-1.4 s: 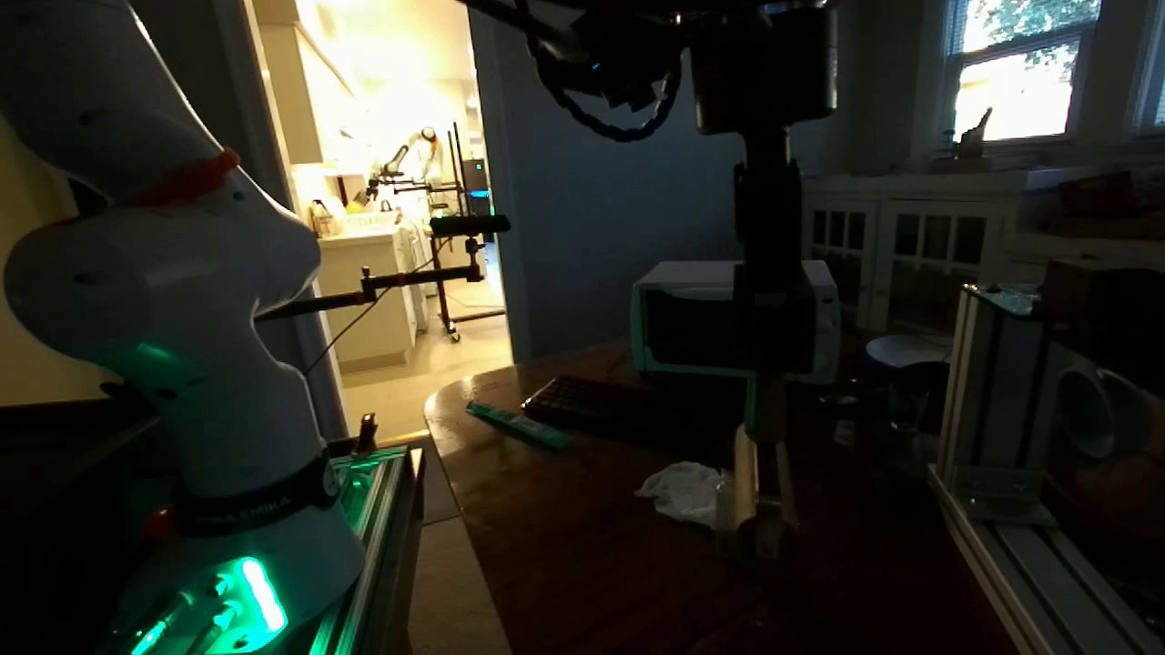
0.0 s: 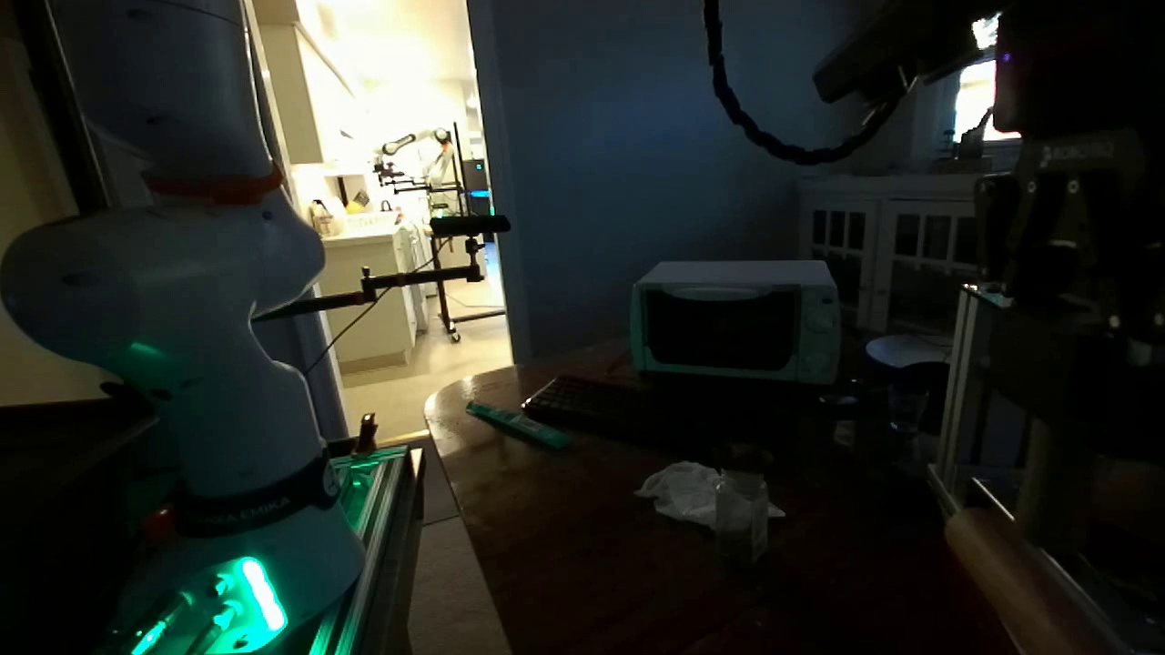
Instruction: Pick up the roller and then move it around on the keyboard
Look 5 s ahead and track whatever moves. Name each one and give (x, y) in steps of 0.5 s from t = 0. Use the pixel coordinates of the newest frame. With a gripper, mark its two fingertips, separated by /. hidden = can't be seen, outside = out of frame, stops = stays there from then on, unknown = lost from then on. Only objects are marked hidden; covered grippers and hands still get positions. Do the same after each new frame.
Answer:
wooden roller with handle: (1034, 557) (1066, 569) (1116, 589) (1136, 582) (1145, 567) (1147, 566) hidden (1156, 593) (1156, 585) stops
gripper: (1136, 416)/(1045, 373) (1163, 417)/(1071, 375) outside outside outside outside outside outside outside outside/(1040, 160) (962, 159)/(874, 167)

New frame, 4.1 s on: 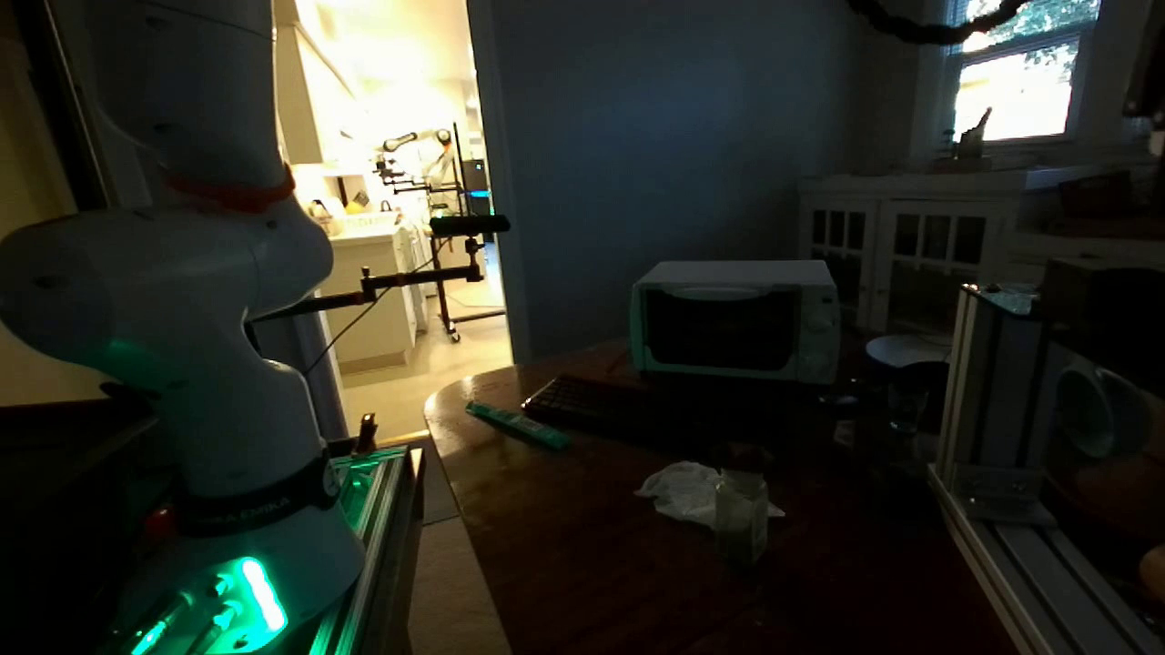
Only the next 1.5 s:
gripper: outside (1111, 150)/(980, 158) (971, 157)/(880, 165) (977, 160)/(884, 168)

